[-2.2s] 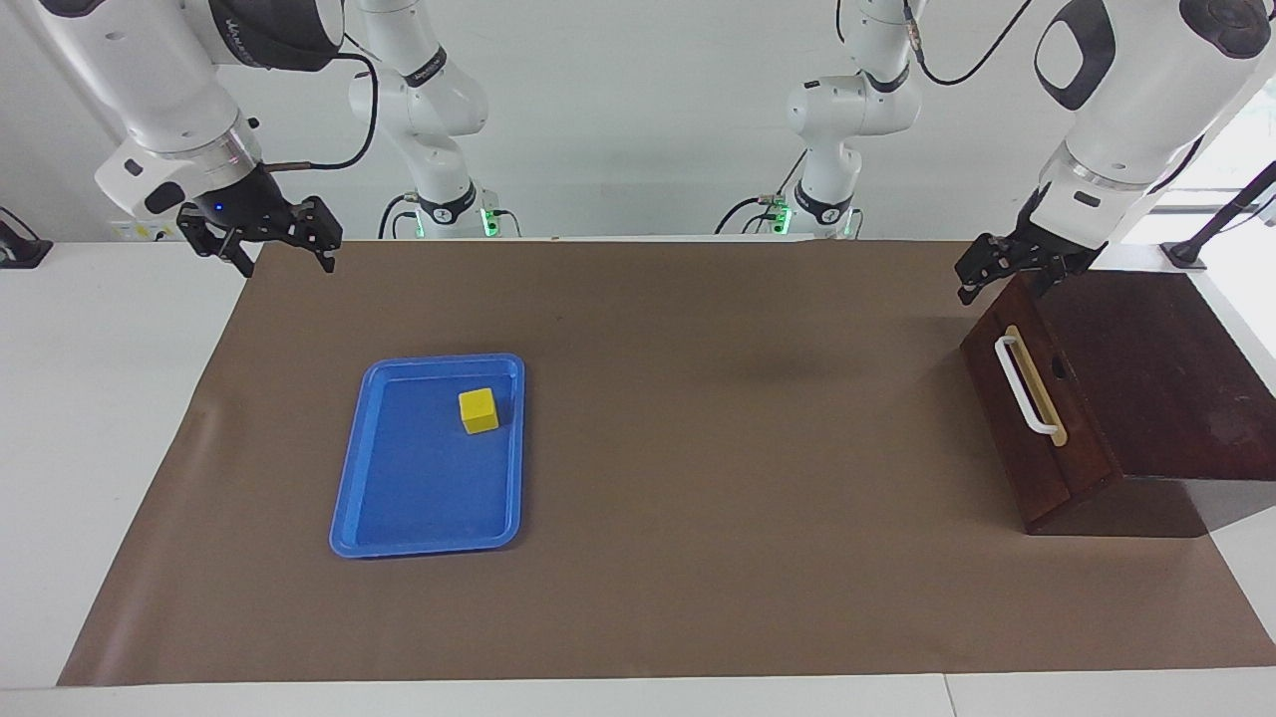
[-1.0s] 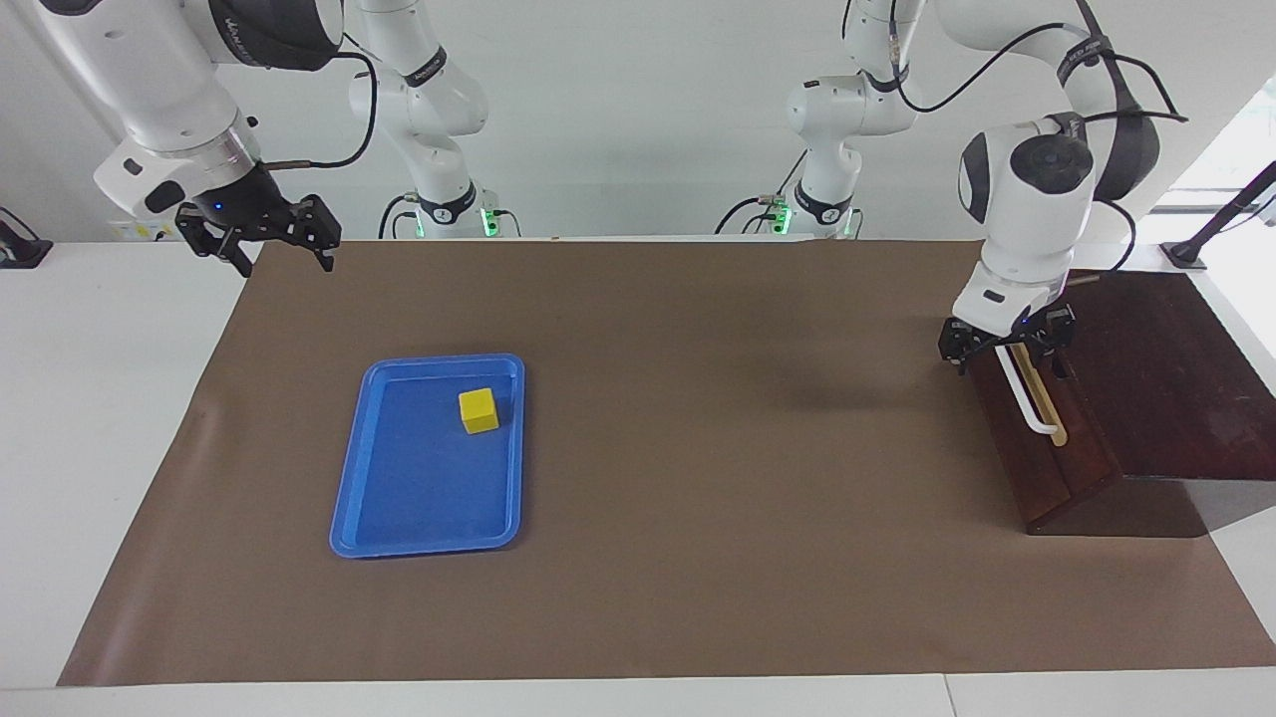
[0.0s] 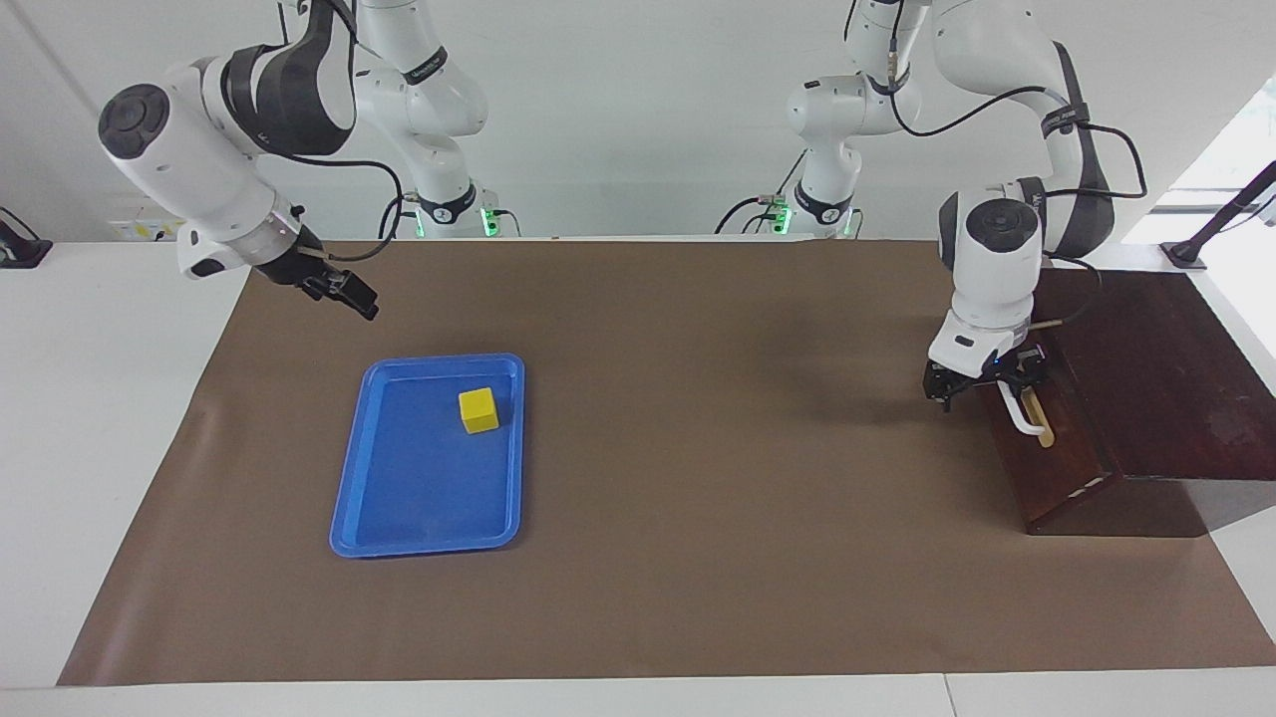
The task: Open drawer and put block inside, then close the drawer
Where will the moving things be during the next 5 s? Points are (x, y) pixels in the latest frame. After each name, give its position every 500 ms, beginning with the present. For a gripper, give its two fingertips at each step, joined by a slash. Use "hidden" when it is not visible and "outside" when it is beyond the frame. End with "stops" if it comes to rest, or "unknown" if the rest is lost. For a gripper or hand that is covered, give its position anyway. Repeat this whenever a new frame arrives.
yellow block: (478, 410) (478, 410) (478, 410) (478, 410) (478, 410) (478, 410) (478, 410) (479, 410) (481, 408) (526, 392) (646, 357)
wooden drawer with white handle: (1091, 394) (1026, 394) (1005, 394) stops
robot's left gripper: (949, 408)/(1012, 399) (868, 410)/(929, 400) (859, 398)/(919, 385) (860, 350)/(906, 320) (865, 353)/(865, 302) (855, 351)/(841, 299) (860, 352)/(838, 301) (857, 353)/(835, 302) (856, 351)/(835, 300) (856, 350)/(833, 299) (831, 349)/(804, 300)
robot's right gripper: (323, 297)/(372, 316) (378, 339)/(411, 369) (407, 372)/(425, 409) (438, 382)/(450, 424) (458, 388)/(469, 431) (459, 391)/(471, 434) (464, 390)/(476, 433) (472, 400)/(479, 425) (469, 404)/(476, 428) (514, 375)/(522, 402) (641, 343)/(649, 372)

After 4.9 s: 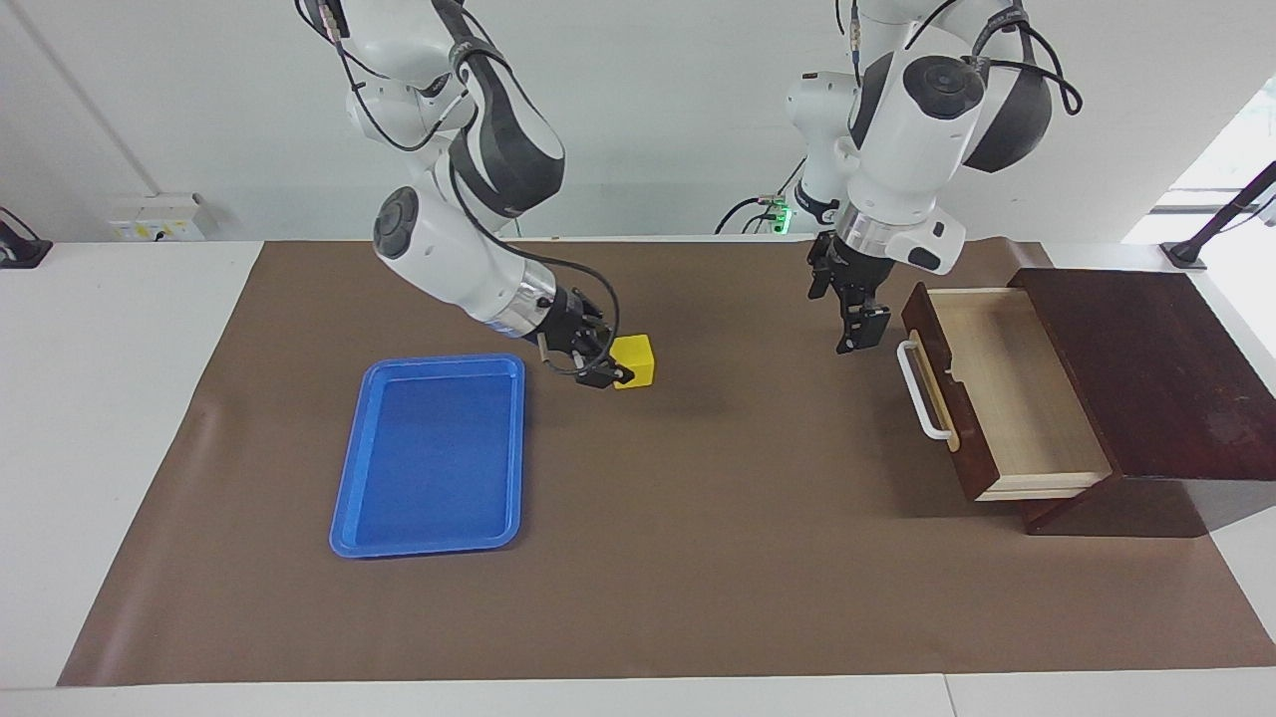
yellow block: (632, 361) (708, 341) (702, 347) (700, 347) (698, 347) (704, 342) (797, 334) (978, 330) (989, 355) (975, 363) (975, 364)
robot's left gripper: (849, 349)/(821, 300) (754, 347)/(730, 300) (730, 358)/(705, 313) (726, 366)/(702, 323) (717, 365)/(704, 337) (711, 361)/(699, 334) (811, 340)/(797, 310) (1009, 345)/(990, 314) (1016, 372)/(998, 343) (999, 379)/(980, 344) (951, 376)/(932, 325)
robot's right gripper: (615, 349)/(623, 378) (696, 327)/(703, 355) (691, 332)/(697, 361) (690, 332)/(696, 361) (687, 333)/(693, 362) (686, 326)/(692, 366) (684, 319)/(691, 370) (684, 318)/(692, 369) (648, 334)/(650, 388) (565, 339)/(575, 392) (471, 329)/(507, 367)

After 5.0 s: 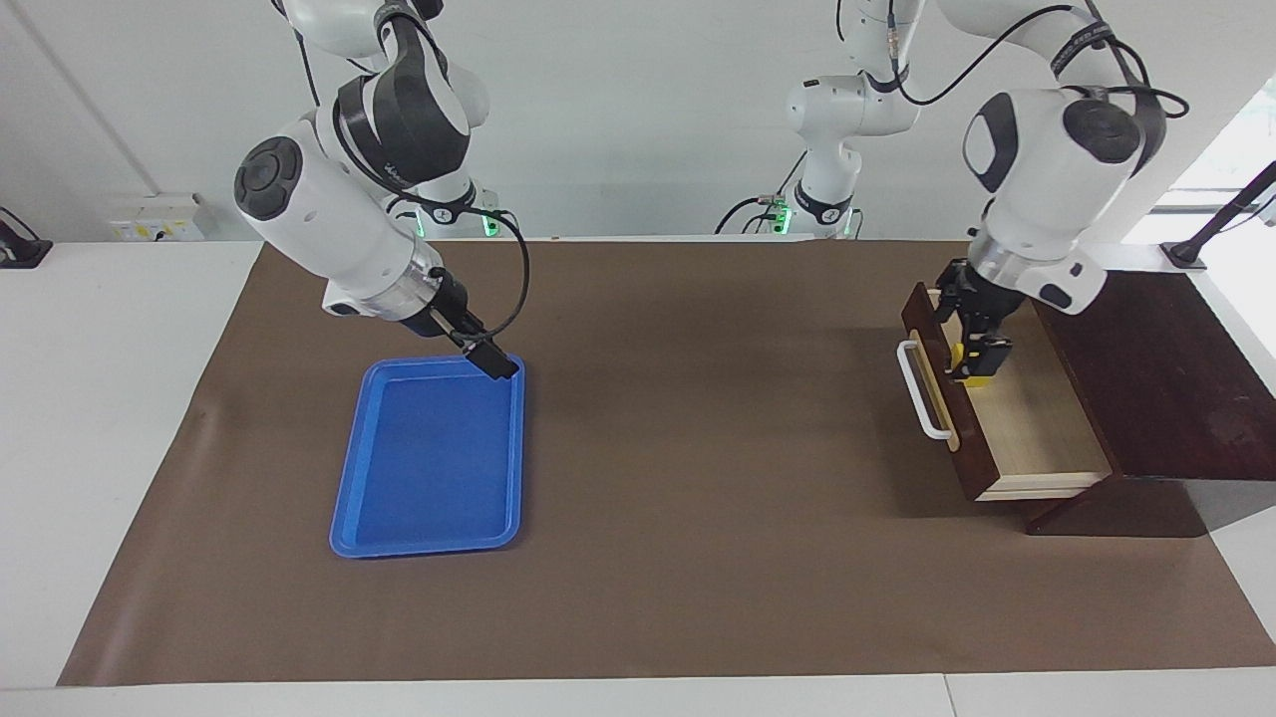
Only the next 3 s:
wooden drawer with white handle: (1005, 394) (1007, 394) (1065, 394) (1099, 394) stops
robot's left gripper: (960, 375)/(940, 324) (946, 400)/(926, 350) (1019, 395)/(995, 346) (1051, 391)/(1026, 343) (992, 319)/(1008, 273) (955, 284)/(1005, 260) (952, 293)/(1011, 281)
robot's right gripper: (476, 330)/(510, 370) (364, 319)/(425, 331) (281, 302)/(355, 294) (263, 261)/(337, 254) (272, 283)/(343, 278) (269, 278)/(340, 274) (263, 275)/(335, 271)

